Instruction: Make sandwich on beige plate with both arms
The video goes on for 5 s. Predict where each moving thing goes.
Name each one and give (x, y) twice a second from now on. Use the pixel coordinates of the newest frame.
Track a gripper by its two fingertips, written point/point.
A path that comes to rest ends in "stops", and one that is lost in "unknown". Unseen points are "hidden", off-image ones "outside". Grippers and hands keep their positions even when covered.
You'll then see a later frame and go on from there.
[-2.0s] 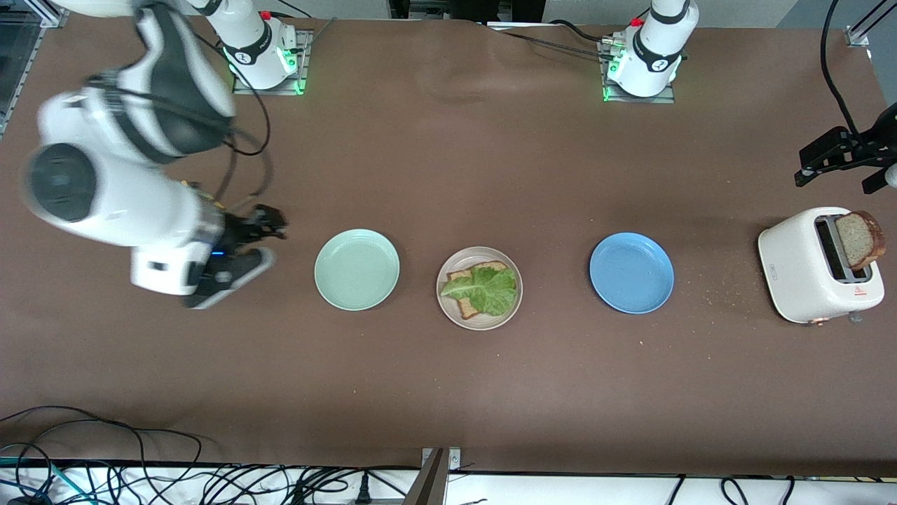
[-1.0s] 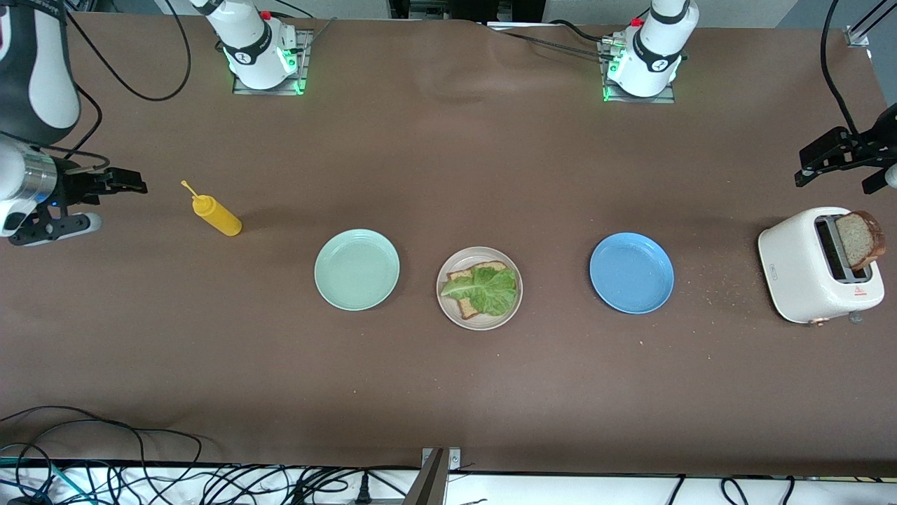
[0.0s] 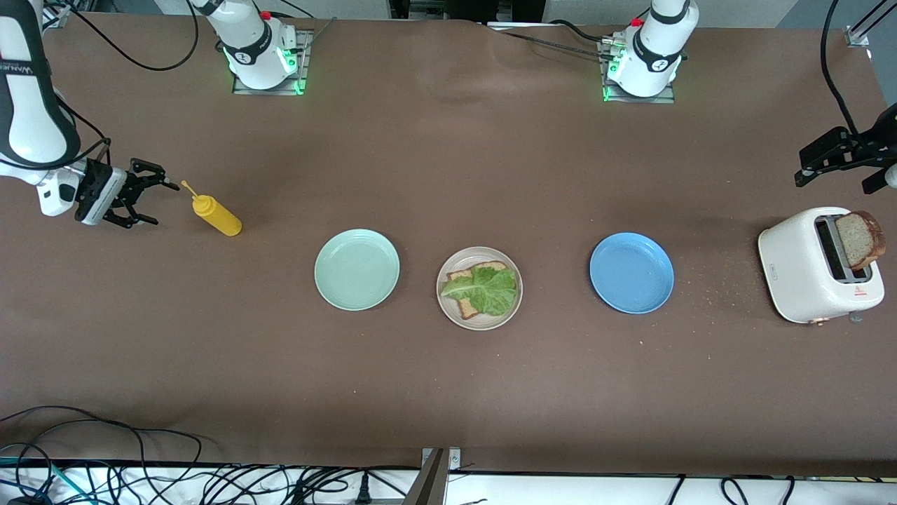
yellow mustard bottle: (214, 213) (214, 213) (214, 213) (214, 213) (229, 223) (249, 236) (272, 249) (324, 253) (359, 258) (389, 249) (396, 251)
robot's right gripper: (156, 220)/(176, 189) (169, 226)/(185, 193) (192, 227)/(204, 194) (202, 228)/(212, 194) (214, 233)/(223, 199) (241, 239)/(243, 225) (281, 259)/(282, 253) (320, 262)/(320, 259) (372, 265)/(372, 263) (392, 257)/(393, 255) (395, 255)/(395, 253)

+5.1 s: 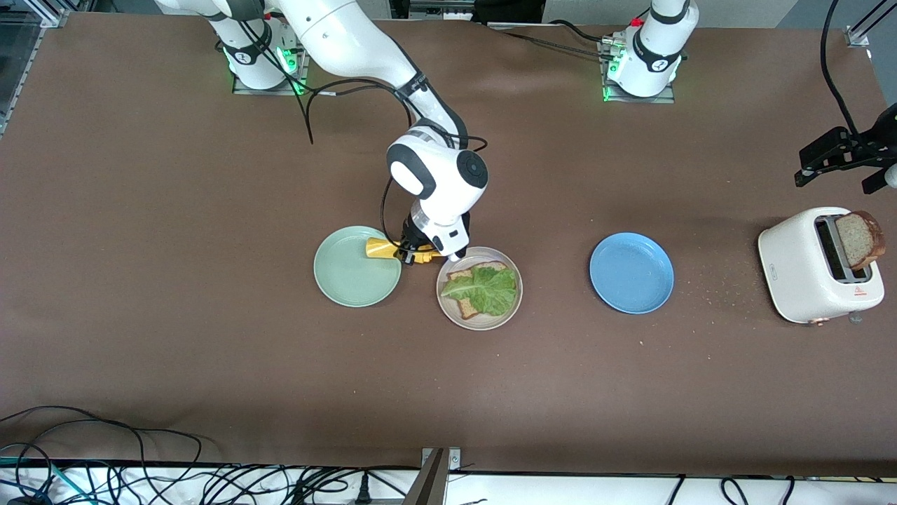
yellow mustard bottle: (397, 251) (395, 255) (379, 257) (313, 251) (234, 241) (200, 226) (205, 209) (218, 209) stops
robot's left gripper: (796, 183)/(858, 190) (796, 183)/(858, 190) (795, 183)/(858, 190) (796, 183)/(858, 190) (796, 183)/(858, 190) (796, 183)/(858, 190) (788, 191)/(848, 197) (776, 211)/(831, 216) (803, 218)/(856, 218) (852, 214)/outside (850, 230)/outside
robot's right gripper: (395, 256)/(395, 255) (395, 262)/(395, 260) (383, 264)/(383, 262) (296, 248)/(298, 246) (203, 229)/(205, 226) (202, 226)/(202, 223) (217, 209)/(217, 207) (231, 211)/(231, 209) (237, 213)/(237, 211) (237, 225)/(238, 203) (224, 233)/(228, 198)

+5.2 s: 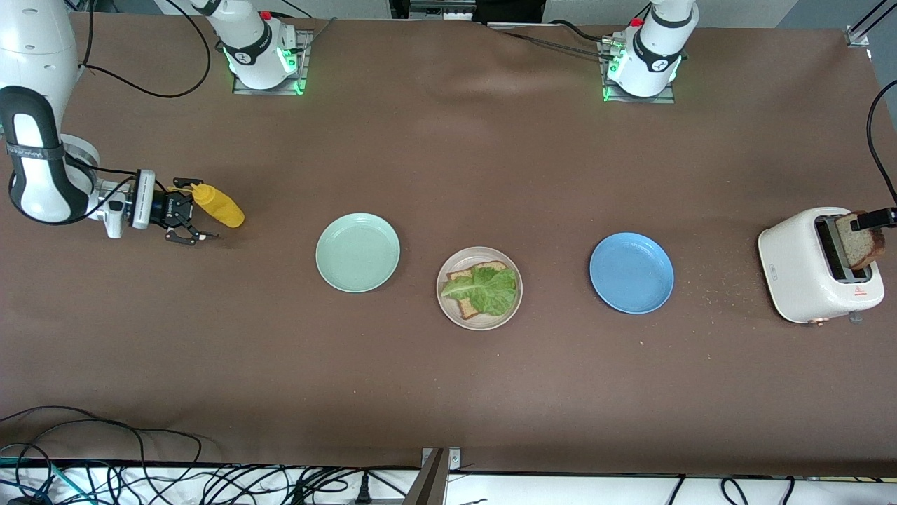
yellow mustard bottle: (216, 205) (209, 204) (203, 203) (197, 202) stops
slice of brown bread: (858, 240) (860, 240) (862, 241) (866, 243) (879, 252) (821, 267) (709, 288) (611, 295) (545, 297) (500, 299) (484, 298)
robot's left gripper: (852, 227)/outside (842, 225)/(881, 222) (858, 224)/(865, 223) (875, 225)/(880, 225) outside (842, 241)/(845, 241) (718, 268)/(719, 268) (627, 276)/(628, 277) (563, 278)/(564, 278) (512, 281)/(513, 281) (498, 280)/(500, 280)
robot's right gripper: (218, 233)/(223, 198) (189, 232)/(193, 197) (190, 233)/(193, 197) (196, 232)/(198, 197) (199, 233)/(201, 198) (176, 232)/(178, 197) (137, 235)/(134, 196) (103, 231)/(109, 191) (63, 198)/(95, 173) (61, 180)/(106, 169) (73, 175)/(124, 170)

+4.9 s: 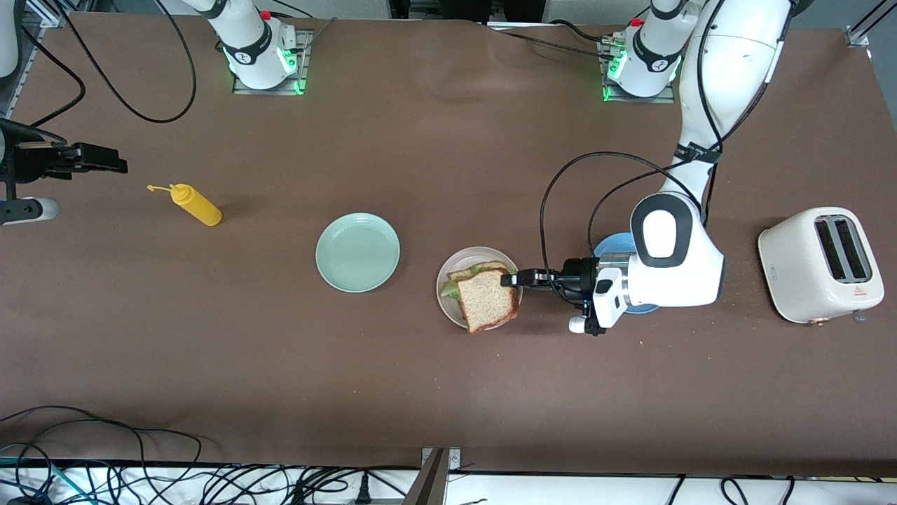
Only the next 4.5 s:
slice of brown bread: (486, 300) (479, 293) (472, 288) (473, 283) (480, 285) stops
robot's left gripper: (500, 281)/(502, 281) (491, 275)/(493, 275) (483, 269)/(485, 270) (488, 265)/(490, 266) (500, 266)/(510, 269) (518, 273)/(542, 280) (580, 283)/(611, 289) (676, 286)/(715, 292) (715, 290)/(760, 288) (724, 288)/(771, 282)
robot's right gripper: (72, 173)/(123, 168) (82, 179)/(132, 173) (91, 168)/(143, 164) (87, 166)/(138, 162) (78, 163)/(130, 161) stops

